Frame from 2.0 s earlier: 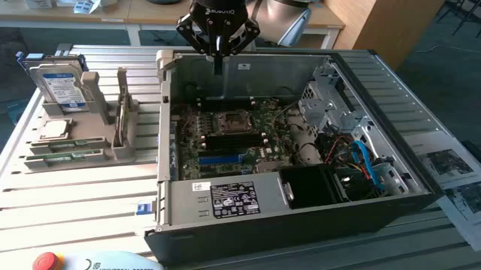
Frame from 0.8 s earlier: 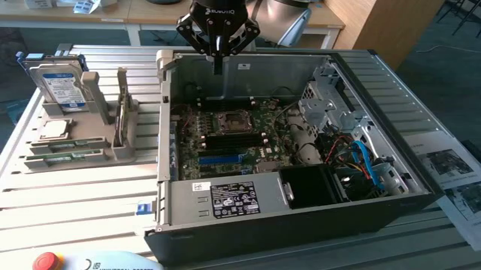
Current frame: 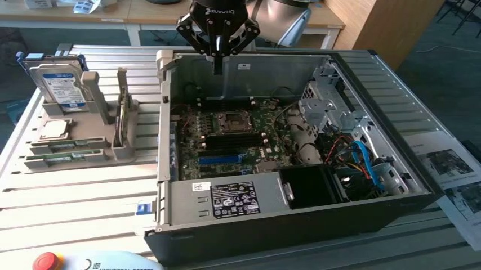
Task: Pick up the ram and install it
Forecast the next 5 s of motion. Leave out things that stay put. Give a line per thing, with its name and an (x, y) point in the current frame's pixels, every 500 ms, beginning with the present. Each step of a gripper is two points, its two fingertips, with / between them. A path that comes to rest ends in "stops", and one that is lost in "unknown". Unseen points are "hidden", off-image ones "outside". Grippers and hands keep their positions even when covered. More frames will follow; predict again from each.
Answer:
gripper: (216, 73)/(215, 73) (216, 73)/(215, 73) (213, 73)/(212, 73) (208, 73)/(208, 73) (202, 73)/(202, 73) (196, 73)/(195, 73) (187, 73)/(187, 73) (178, 74)/(178, 74) (169, 74)/(169, 74) (160, 74)/(160, 74) (153, 74)/(152, 74)

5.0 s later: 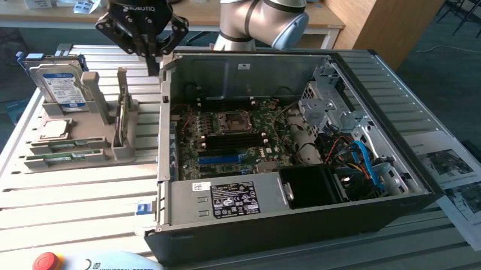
gripper: (153, 74)/(152, 74) (144, 75)/(143, 75) (134, 75)/(134, 75) (124, 75)/(124, 75) (115, 75)/(114, 75) (105, 76)/(105, 76) (96, 76)/(96, 76) (86, 76)/(86, 76) (76, 77)/(76, 77) (66, 77)/(66, 77) (56, 77)/(56, 77)

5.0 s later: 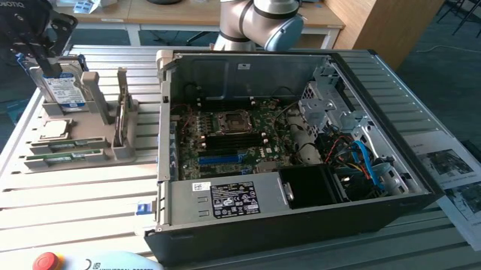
gripper: (56, 77)/(56, 77) (46, 78)/(45, 78) (36, 78)/(36, 78) (34, 78)/(34, 78) (34, 78)/(34, 78) (35, 77)/(35, 77) (37, 73)/(37, 73) (39, 70)/(39, 70) (41, 67)/(40, 67) (42, 64)/(41, 64) (43, 62)/(42, 62)

